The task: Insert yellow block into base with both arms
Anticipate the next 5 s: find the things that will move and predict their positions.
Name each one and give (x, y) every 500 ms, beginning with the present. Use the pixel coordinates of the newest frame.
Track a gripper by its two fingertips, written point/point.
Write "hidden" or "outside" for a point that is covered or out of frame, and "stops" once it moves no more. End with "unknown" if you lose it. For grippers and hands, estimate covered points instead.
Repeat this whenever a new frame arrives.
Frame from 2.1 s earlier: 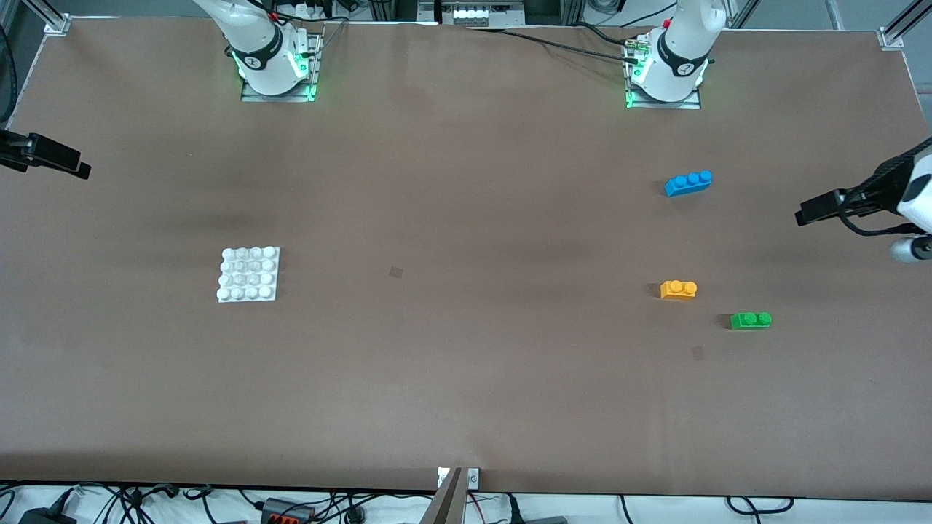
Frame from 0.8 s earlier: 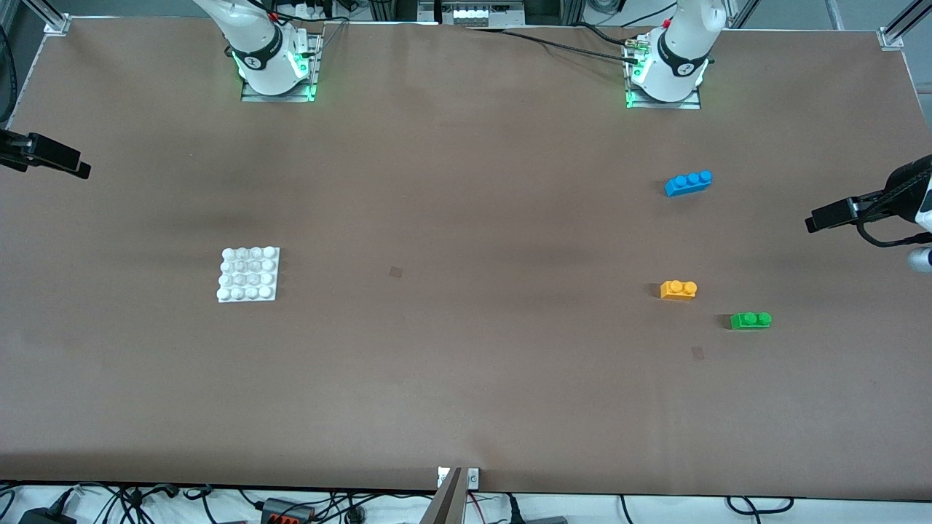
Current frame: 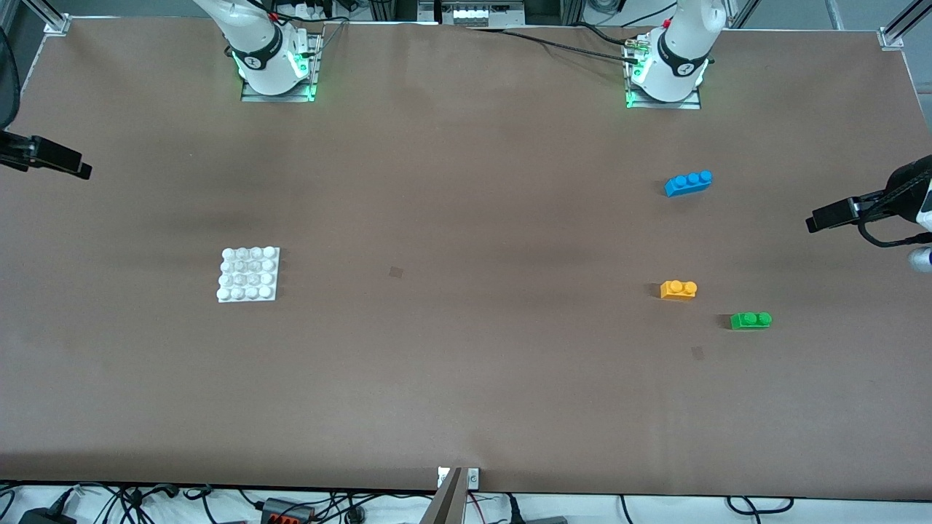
white studded base: (249, 274) (249, 274) (249, 274) (249, 274) (249, 274) (256, 274) (285, 272) (357, 273) (420, 268) (463, 259) (480, 257)
robot's right gripper: (32, 166)/(88, 173) (105, 219)/(154, 221) (165, 266)/(207, 266) (195, 270)/(232, 270) (212, 272)/(247, 270) (228, 274)/(255, 271) (257, 275)/(282, 271) (328, 274)/(354, 272) (393, 268)/(419, 268) (442, 255)/(467, 255) (454, 252)/(481, 253)

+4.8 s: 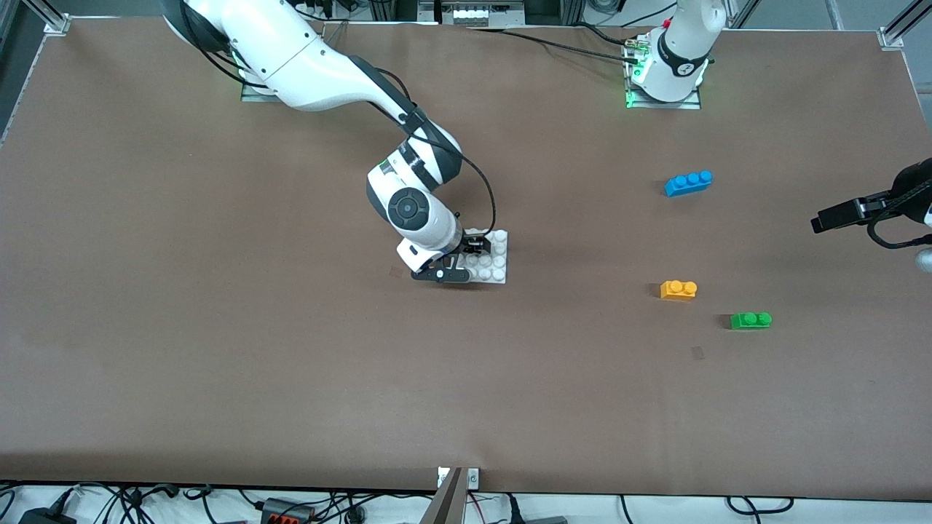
robot's left gripper: (815, 226)/(870, 216) (812, 226)/(868, 216) (773, 250)/(823, 242) (693, 262)/(741, 258) (693, 277)/(736, 281) (667, 270)/(707, 276) (669, 274)/(707, 282) (666, 279)/(704, 287) (664, 281)/(702, 289) (664, 285)/(696, 291) (663, 284)/(690, 290)
robot's right gripper: (451, 252)/(477, 252) (448, 257)/(484, 260) (333, 262)/(378, 269) (180, 254)/(232, 254) (65, 210)/(121, 208) (52, 202)/(108, 201) (66, 183)/(119, 187) (37, 161)/(91, 169) (42, 162)/(99, 169) (56, 163)/(114, 169) (57, 163)/(115, 169)

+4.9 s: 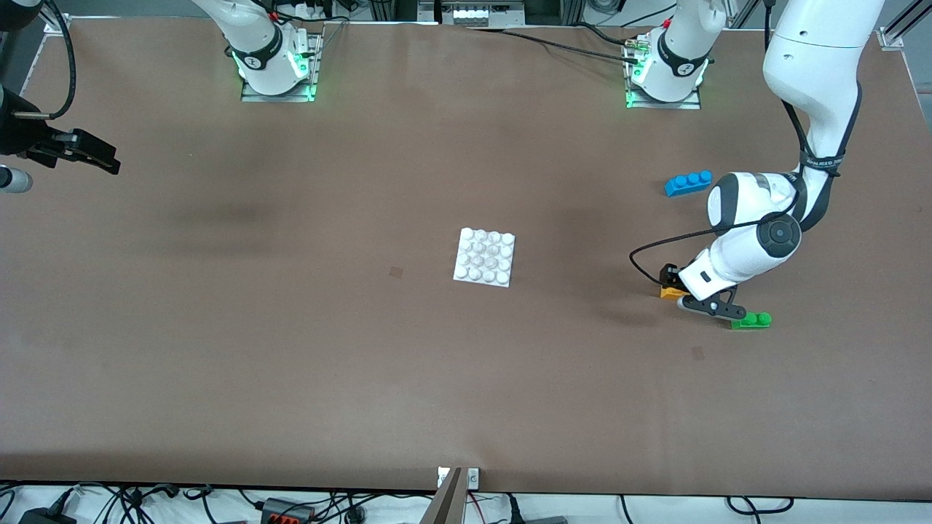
yellow block: (679, 290) (632, 276) (584, 263) hidden hidden hidden (491, 249) stops
robot's left gripper: (665, 286)/(692, 291) (639, 272)/(666, 276) (570, 260)/(598, 263) (510, 256)/(538, 258) (486, 251)/(513, 254) (482, 250)/(508, 255) (475, 243)/(501, 250) (476, 242)/(502, 249) (475, 239)/(501, 246) (476, 238)/(501, 246) (474, 237)/(510, 247)

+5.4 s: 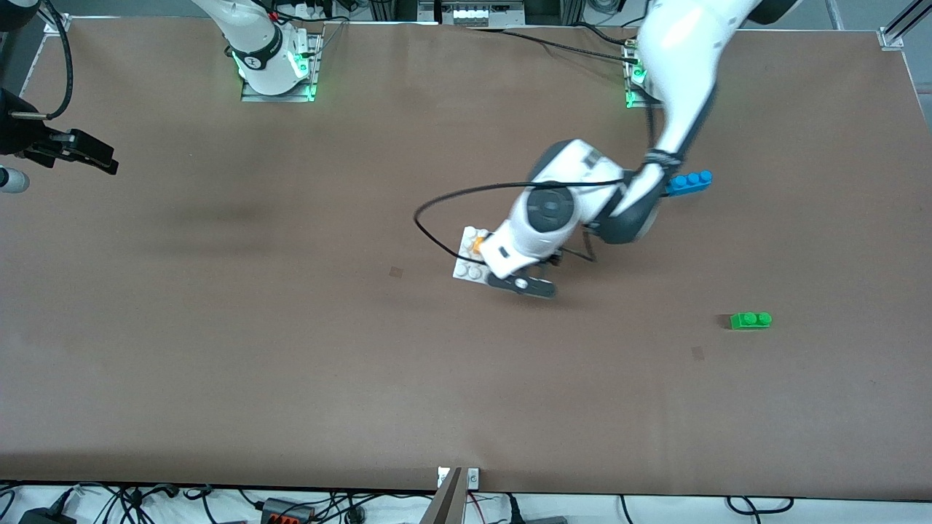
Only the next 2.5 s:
robot's left gripper: (498, 254)/(538, 262) (606, 280)/(653, 280) (749, 262)/(801, 260) (775, 220)/(832, 215) (758, 221)/(812, 215) (757, 220)/(812, 216)

